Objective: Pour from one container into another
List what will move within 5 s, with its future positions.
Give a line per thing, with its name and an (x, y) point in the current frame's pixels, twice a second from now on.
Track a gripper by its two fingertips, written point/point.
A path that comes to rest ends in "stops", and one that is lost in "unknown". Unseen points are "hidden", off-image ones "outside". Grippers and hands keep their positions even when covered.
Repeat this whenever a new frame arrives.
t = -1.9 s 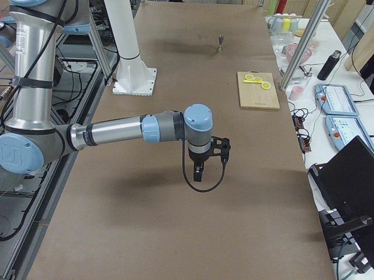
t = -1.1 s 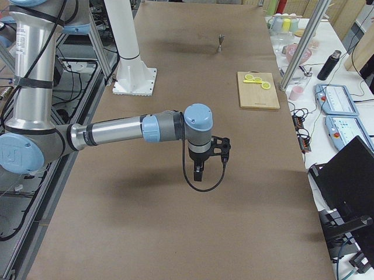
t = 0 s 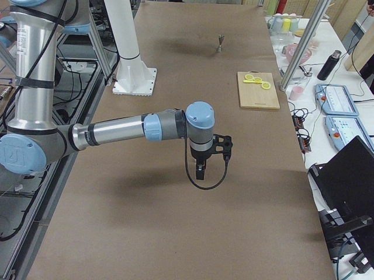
robot's left gripper: outside outside outside outside outside/(220, 4) (222, 10)/(223, 15) (222, 16)/(223, 22) (220, 21)/(223, 26) (221, 24)/(224, 30) (222, 30)/(225, 35) (221, 33)/(225, 39)
robot's right gripper: (203, 158)/(202, 178) (203, 158)/(201, 178) (203, 158)/(201, 178) (201, 158)/(201, 177) (200, 156)/(200, 176) (199, 154)/(202, 174) (197, 151)/(204, 169) (198, 143)/(207, 160) (195, 140)/(205, 155) (192, 143)/(203, 158) (192, 142)/(202, 156)

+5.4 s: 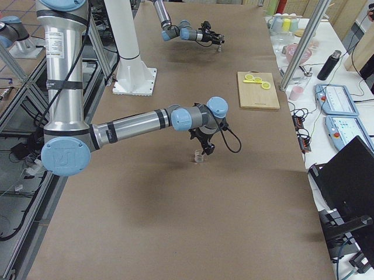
robot's left gripper: (220, 37)/(224, 43) (218, 42)/(222, 48) (218, 42)/(222, 48) (219, 41)/(223, 46) (220, 41)/(224, 46) (222, 42)/(224, 45) (223, 43)/(223, 45) (223, 41)/(223, 42) (222, 39)/(223, 40) (219, 43)/(219, 44) (216, 48)/(216, 50)
robot's right gripper: (192, 140)/(203, 154) (193, 147)/(204, 160) (198, 156)/(208, 169) (194, 148)/(206, 160) (189, 147)/(201, 158) (188, 153)/(200, 165) (190, 156)/(201, 168) (194, 154)/(205, 165) (197, 153)/(208, 165) (197, 148)/(207, 161) (199, 151)/(208, 163)

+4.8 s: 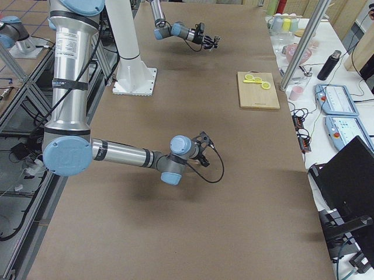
small clear glass cup: (199, 156) (199, 156) (199, 156) (199, 156) (199, 156) (199, 156) (199, 155) (201, 150) (206, 139) (210, 128) (212, 114)
metal jigger: (214, 43) (212, 48) (209, 53) (209, 58) (212, 65) (213, 70) (214, 72) (213, 74) (212, 77) (210, 79) hidden
robot's left gripper: (217, 46)/(217, 48) (213, 54)/(212, 56) (211, 59)/(209, 61) (214, 65)/(212, 67) (217, 71)/(214, 72) (216, 76)/(213, 77) (217, 79)/(214, 79) (217, 80)/(214, 80) (215, 82)/(212, 83) (213, 85)/(210, 86) (212, 86)/(209, 86)
robot's right gripper: (198, 150)/(207, 162) (201, 151)/(209, 164) (201, 149)/(209, 162) (199, 150)/(206, 163) (199, 151)/(206, 163) (199, 152)/(206, 162) (200, 154)/(204, 161) (199, 153)/(204, 159) (196, 149)/(202, 154) (206, 132)/(212, 137) (211, 114)/(218, 119)

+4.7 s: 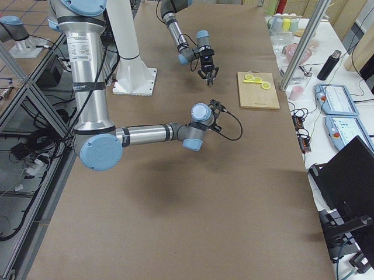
small clear glass cup: (212, 123) (212, 108) (211, 96) (210, 90) (209, 87) (207, 85) (206, 84) stops
robot's right gripper: (209, 125)/(216, 129) (211, 106)/(218, 110) (207, 96)/(214, 100) (206, 91)/(213, 93) (205, 87)/(213, 90) (204, 87)/(211, 89) stops

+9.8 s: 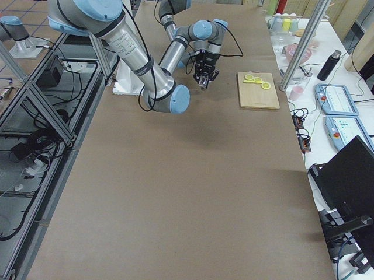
small clear glass cup: (203, 80) (204, 80) (204, 80) (205, 80) (210, 84) (208, 95) (206, 108) (204, 121) (208, 142) (210, 154) (212, 154)
metal jigger: (203, 84) (204, 84) (204, 84) (204, 84) (204, 83) hidden hidden hidden hidden (212, 45) (215, 40)
robot's left gripper: (206, 89)/(203, 90) (206, 89)/(203, 90) (206, 89)/(203, 90) (206, 89)/(203, 90) (206, 89)/(203, 89) (206, 88)/(203, 88) (208, 84)/(204, 85) (208, 74)/(205, 74) (211, 61)/(208, 62) (213, 49)/(211, 50) (220, 43)/(218, 44)
robot's right gripper: (198, 85)/(206, 87) (198, 84)/(206, 86) (198, 83)/(205, 85) (199, 84)/(207, 86) (206, 89)/(214, 91) (209, 96)/(216, 100) (208, 103)/(212, 108) (204, 119)/(208, 126) (206, 141)/(210, 148) (210, 156)/(214, 163) (214, 155)/(218, 162)

